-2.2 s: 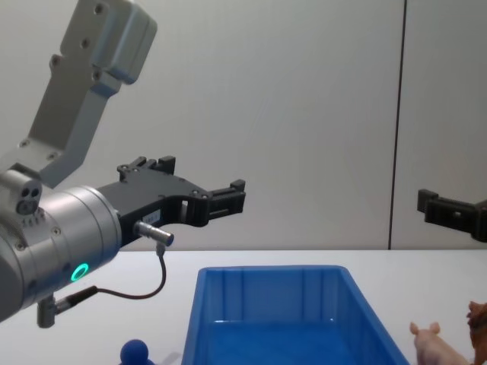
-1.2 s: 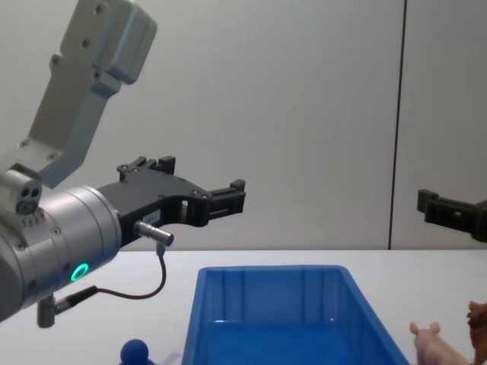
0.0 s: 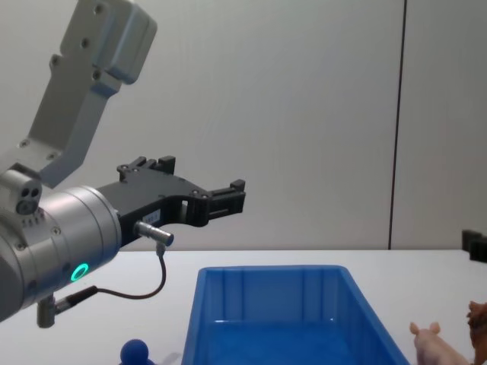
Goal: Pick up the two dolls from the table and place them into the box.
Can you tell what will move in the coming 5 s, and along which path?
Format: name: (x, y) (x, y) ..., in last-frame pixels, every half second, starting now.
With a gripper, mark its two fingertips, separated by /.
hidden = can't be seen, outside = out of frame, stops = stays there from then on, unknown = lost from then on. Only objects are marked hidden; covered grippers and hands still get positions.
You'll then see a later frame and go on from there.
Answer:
brown toy lion: (482, 339) (482, 339) (482, 339) (482, 339) (480, 338) (469, 295) (418, 252) (338, 244) (253, 352) stops
right gripper: (467, 240)/(485, 230) (475, 280)/(485, 266) (476, 319)/(485, 303) outside outside (460, 292)/(481, 282) (413, 268)/(434, 260) (341, 237)/(367, 230) (291, 245)/(348, 232) (333, 248)/(399, 235) (391, 271)/(462, 255)

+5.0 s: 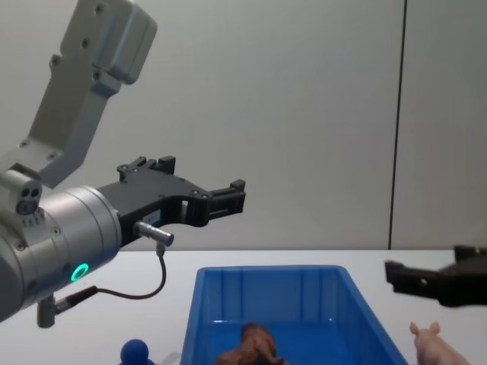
pink toy pig: (441, 354) (441, 354) (441, 354) (441, 354) (432, 309) (391, 254) (300, 305) (262, 357) (271, 361) (279, 363) (279, 363)
left gripper: (169, 164)/(239, 189) (169, 164)/(239, 189) (169, 164)/(239, 189) (169, 164)/(239, 189) (169, 164)/(239, 189) (169, 164)/(239, 189) (169, 164)/(239, 189) (168, 166)/(238, 191) (165, 168)/(235, 193) (159, 179)/(229, 203) (135, 223)/(204, 245)
right gripper: (391, 271)/(462, 255) (423, 328)/(485, 306) (430, 363)/(485, 352) (440, 363)/(471, 363) (425, 324)/(452, 317) (382, 271)/(406, 263) (328, 244)/(368, 235) (332, 242)/(389, 232) (372, 242)/(438, 232) (405, 241)/(477, 232) (412, 241)/(482, 232)

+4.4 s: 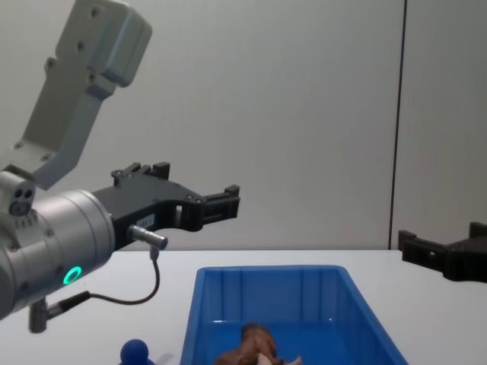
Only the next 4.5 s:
blue round-headed toy: (136, 360) (136, 360) (136, 360) (136, 360) (136, 360) (138, 351) (141, 336) (170, 330) (216, 330) (253, 331)
left gripper: (164, 170)/(234, 195) (140, 214)/(209, 237) (116, 258)/(185, 279) (104, 297)/(170, 319) (109, 322)/(162, 342) (120, 323)/(157, 338) (130, 311)/(155, 320) (158, 270)/(181, 277) (198, 210)/(228, 217) (230, 162)/(265, 170)
right gripper: (404, 241)/(476, 232) (410, 241)/(481, 232) (417, 240)/(485, 232) stops

